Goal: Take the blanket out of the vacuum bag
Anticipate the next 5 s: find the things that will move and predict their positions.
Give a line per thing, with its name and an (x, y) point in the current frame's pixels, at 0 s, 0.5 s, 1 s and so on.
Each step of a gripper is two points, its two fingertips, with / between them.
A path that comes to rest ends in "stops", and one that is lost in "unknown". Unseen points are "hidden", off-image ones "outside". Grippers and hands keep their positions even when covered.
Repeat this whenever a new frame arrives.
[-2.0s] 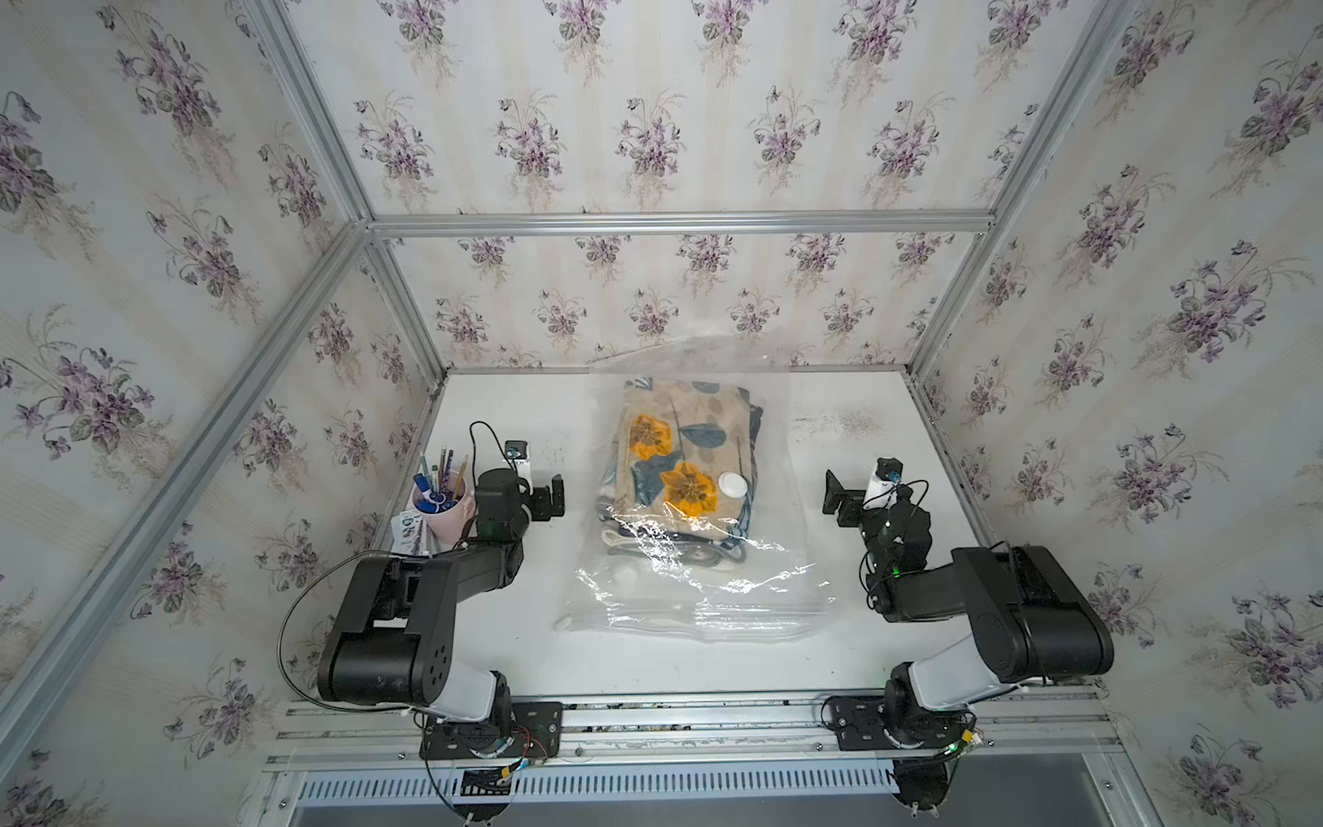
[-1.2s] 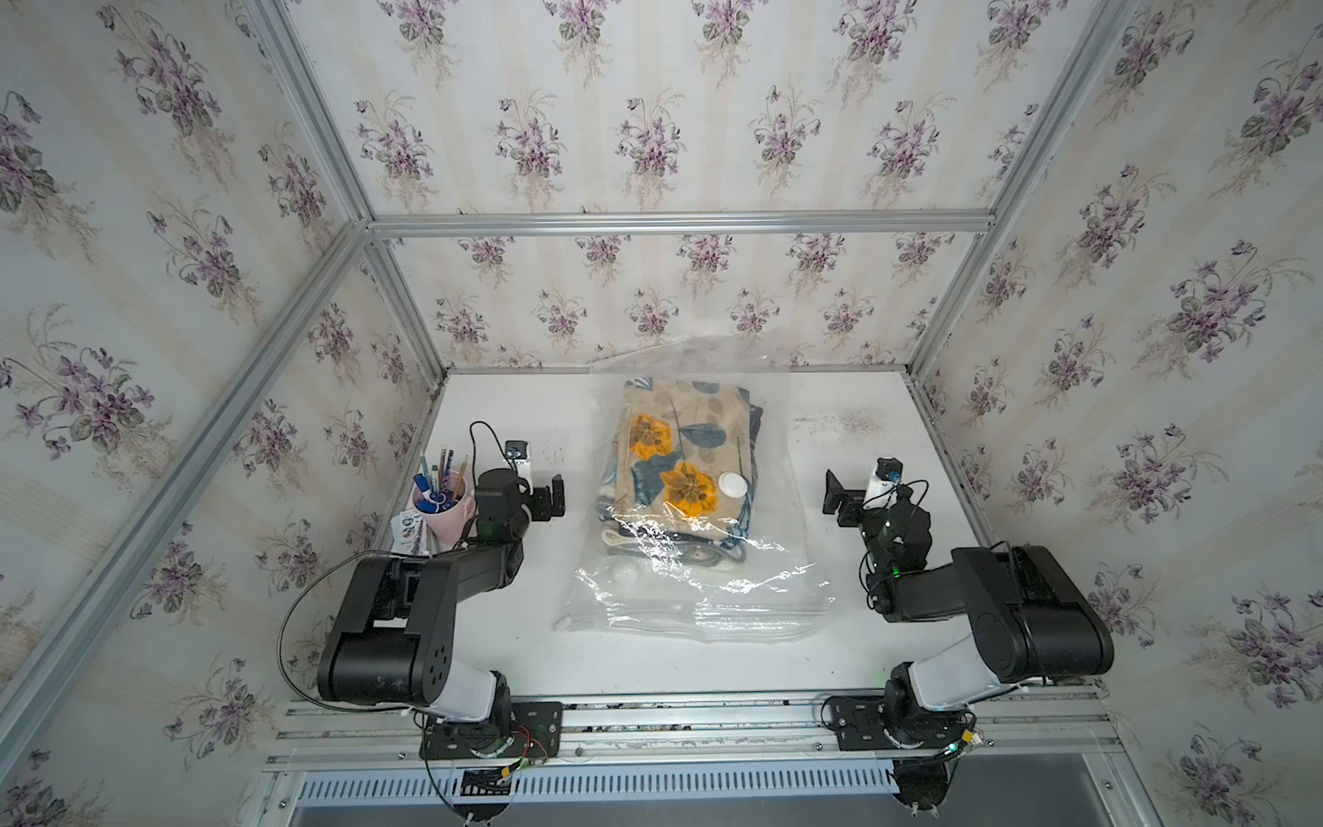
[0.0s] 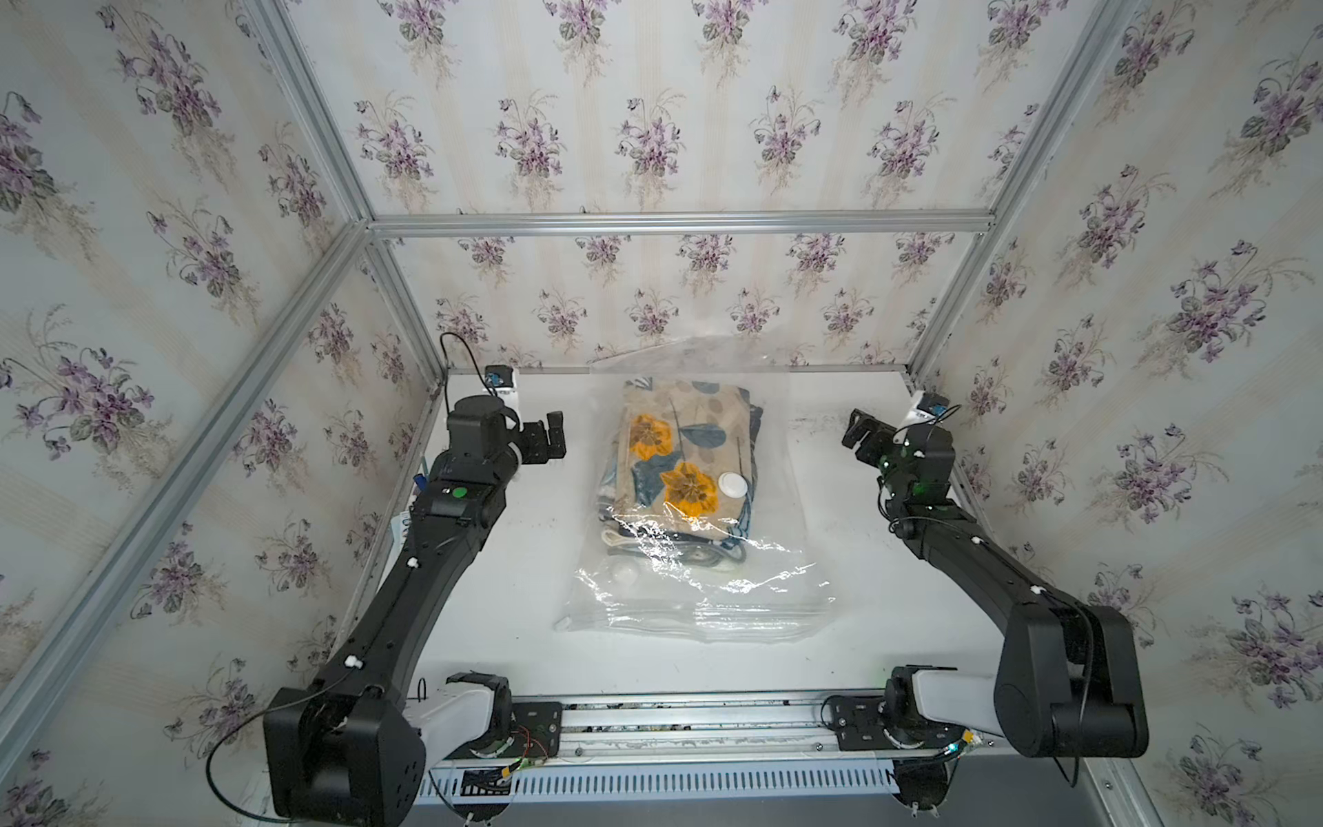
beige blanket with orange flowers: (680, 461) (680, 461) (680, 461) (680, 460) (673, 458) (654, 454) (635, 451) (624, 449) stops
clear plastic vacuum bag: (692, 496) (692, 496) (692, 496) (692, 495) (686, 492) (670, 487) (654, 483) stops
blue blanket with white pattern: (684, 471) (684, 471) (684, 471) (684, 471) (677, 468) (659, 465) (641, 461) (631, 459) stops
robot's left gripper: (506, 417)/(561, 415) (541, 443)/(588, 436) (578, 477)/(615, 465) (605, 508)/(637, 500) (603, 525)/(633, 517) (609, 526)/(638, 517) (630, 536)/(662, 531) (586, 520)/(635, 514) (577, 491)/(628, 491) (622, 486)/(664, 490) (658, 544)/(691, 585)
robot's right gripper: (855, 412)/(901, 432) (837, 444)/(853, 461) (758, 457)/(780, 466) (741, 466)/(762, 476) (712, 460)/(731, 468) (664, 427)/(684, 434) (652, 430)/(674, 436) (676, 429)/(702, 435) (724, 470)/(752, 477) (755, 507)/(781, 516) (776, 529)/(791, 539)

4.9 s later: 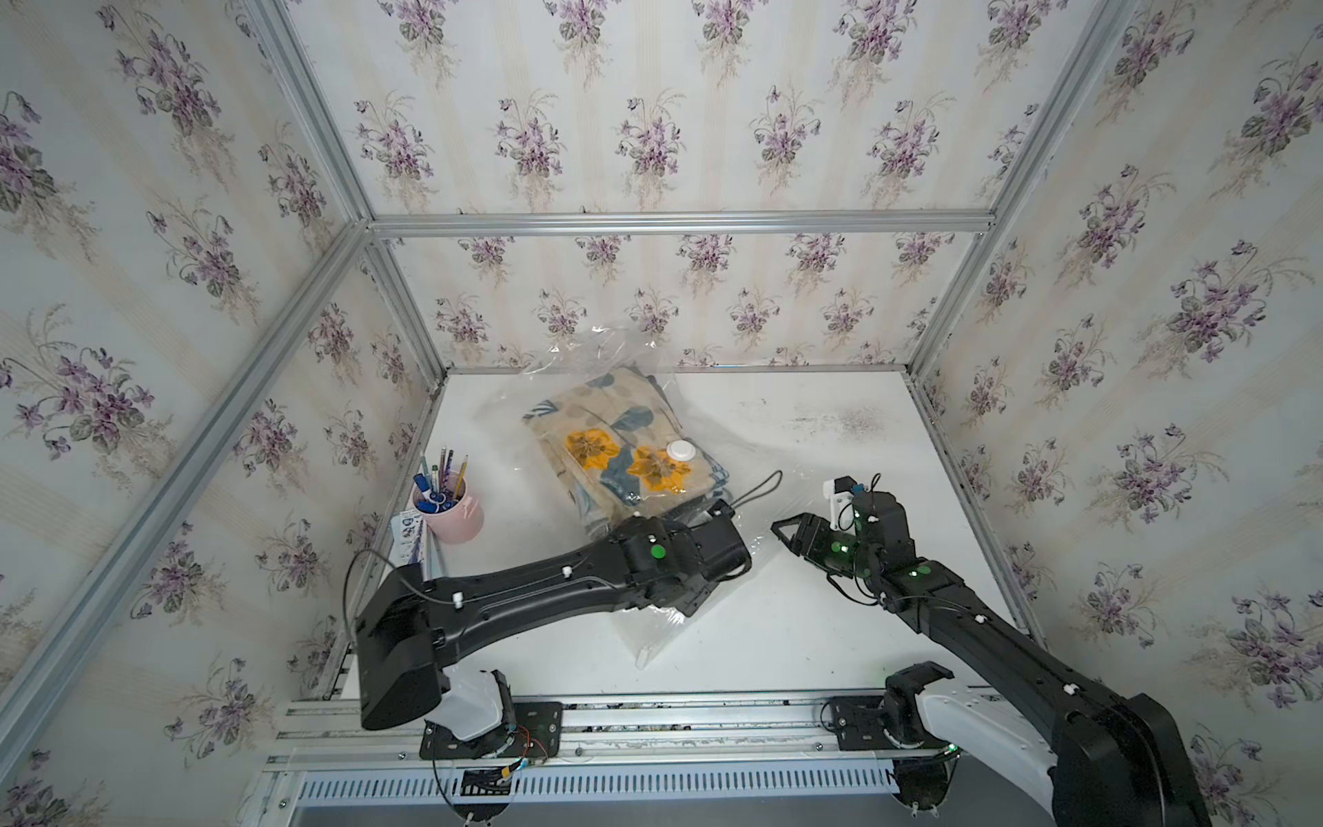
robot's left gripper: (654, 540)/(693, 577) (691, 564)/(714, 610) (692, 572)/(702, 597) (680, 555)/(682, 557) (680, 531)/(681, 531) (679, 529)/(680, 529) (675, 531)/(677, 532) (668, 536)/(670, 537) stops
robot's right gripper: (773, 526)/(791, 538) (788, 541)/(800, 552) (789, 551)/(801, 563) (784, 559)/(790, 570) (764, 564)/(769, 571) (724, 548)/(728, 554) (698, 514)/(702, 520) (677, 501)/(683, 512) (672, 499)/(678, 509) (667, 484)/(673, 493) (654, 491)/(662, 504)

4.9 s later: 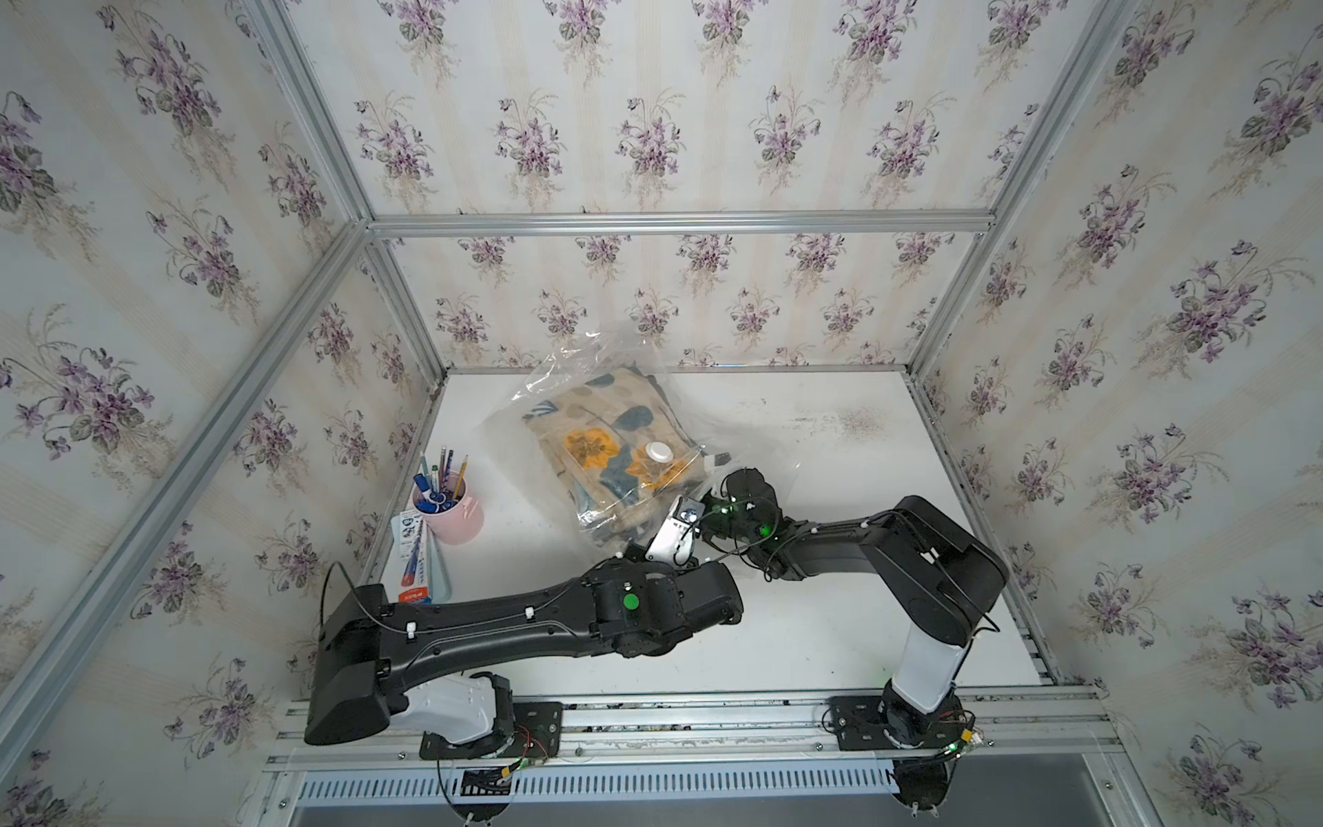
robot's right gripper: (655, 493)/(663, 505) (650, 488)/(654, 494) (650, 493)/(651, 494) (656, 512)/(662, 521) (645, 513)/(647, 517) (639, 504)/(641, 507) (645, 497)/(651, 507) (638, 487)/(640, 489) (635, 490)/(639, 495) (628, 476)/(629, 477) (636, 501)/(643, 509)

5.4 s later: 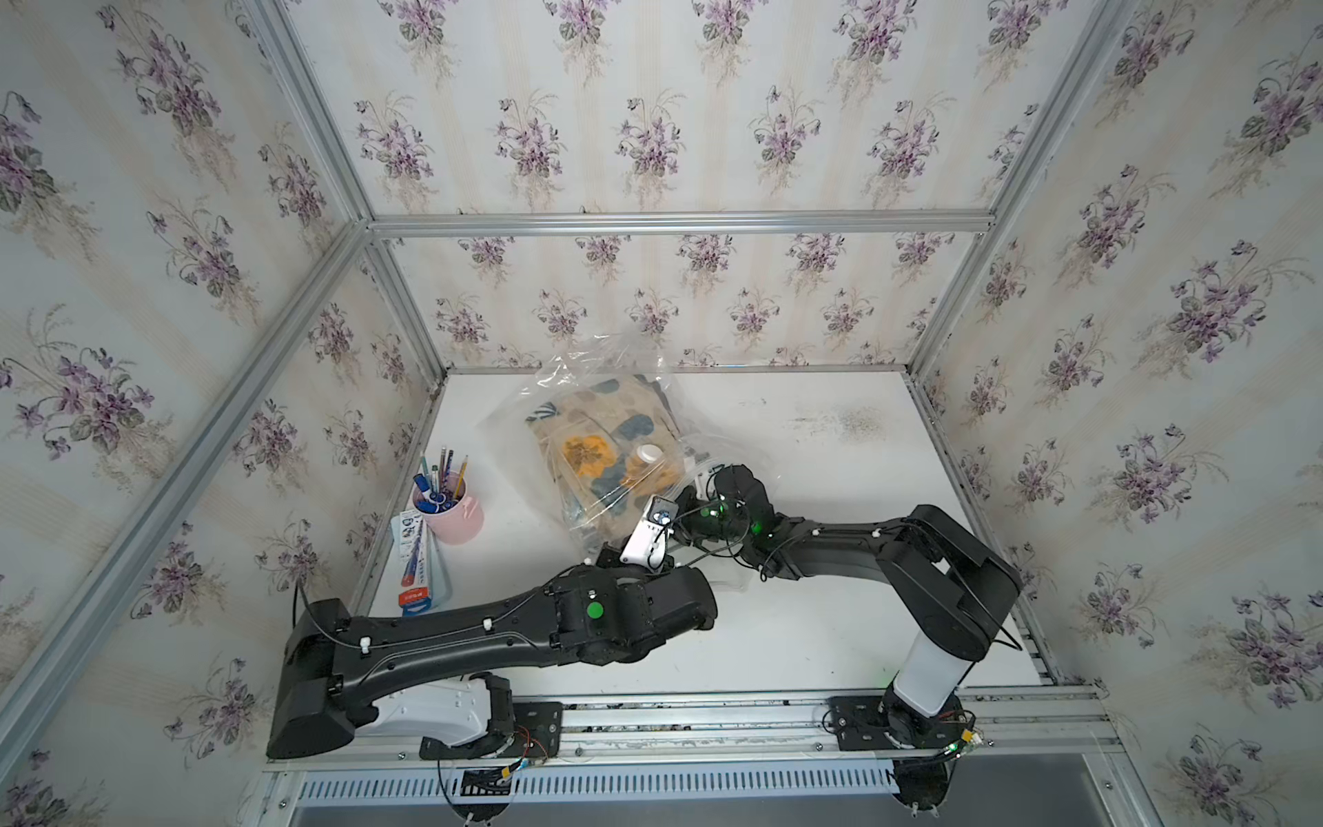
robot's right gripper: (637, 502)/(648, 516) (637, 503)/(650, 518) (637, 499)/(651, 515) (632, 480)/(642, 493) (631, 483)/(642, 498) (615, 488)/(625, 504) (611, 482)/(623, 497) (619, 492)/(632, 507) (618, 489)/(630, 502) (605, 469)/(614, 479) (614, 479)/(627, 492)

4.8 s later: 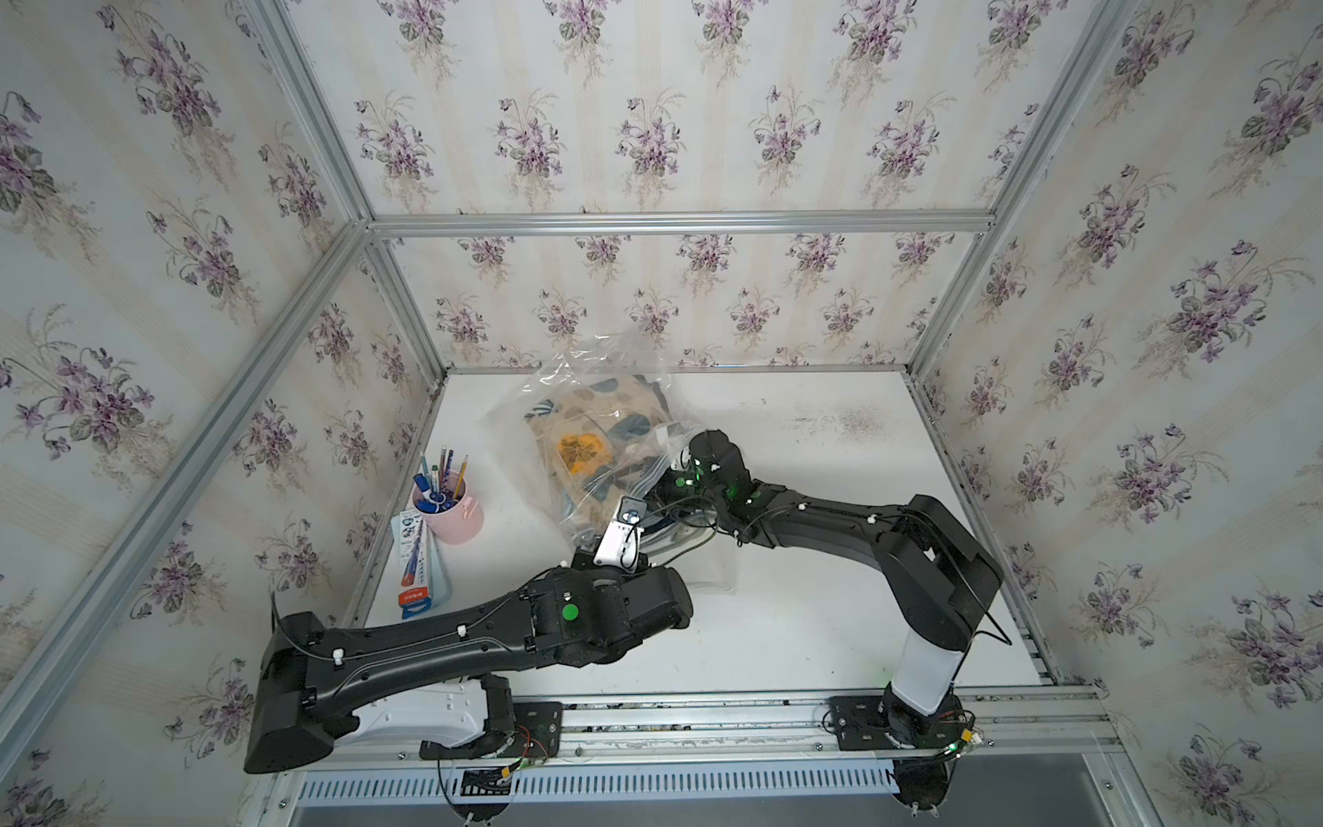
beige blanket with orange flowers: (604, 451) (604, 451) (604, 451) (604, 451) (604, 451) (604, 451) (604, 451) (611, 458) (624, 478) (646, 502) (689, 516)
robot's right gripper: (611, 478)/(621, 489) (628, 490)/(642, 504) (635, 491)/(651, 506) (635, 490)/(652, 506) (633, 478)/(646, 493) (630, 481)/(642, 499) (627, 477)/(633, 485) (635, 483)/(636, 484) (651, 502)/(652, 503) (682, 534)/(682, 535) (720, 527)/(720, 528)

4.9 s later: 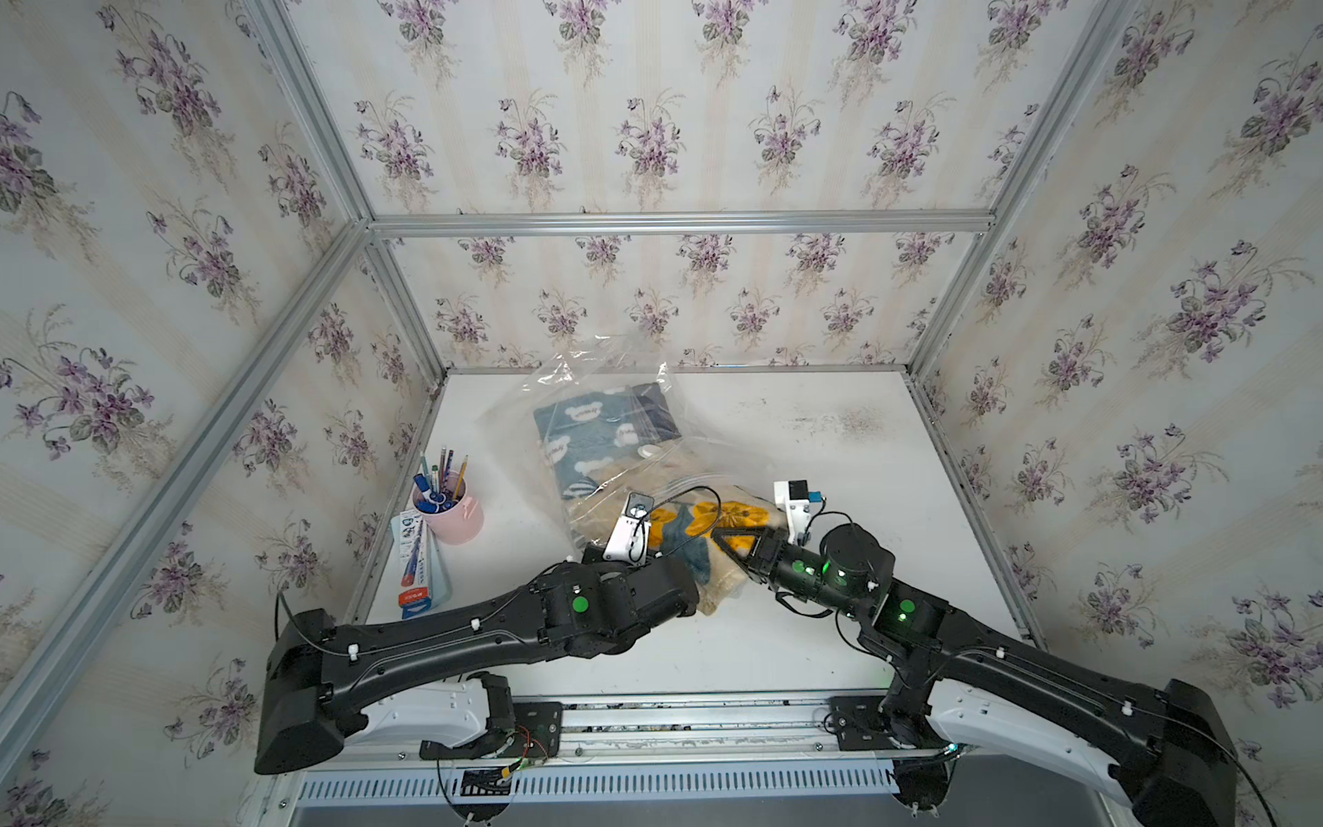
beige blanket with orange flowers: (680, 519) (727, 503) (751, 450) (788, 382) (828, 378) (824, 380) (818, 432) (815, 465) stops
robot's right gripper: (713, 533)/(714, 534) (747, 479)/(748, 479) (789, 384)/(790, 385) (834, 308)/(834, 309) (867, 332)/(868, 333) (849, 338)/(849, 339) (837, 477)/(837, 479) (837, 506)/(849, 533) (838, 497)/(842, 502) (822, 528)/(823, 529) (794, 488)/(812, 499)

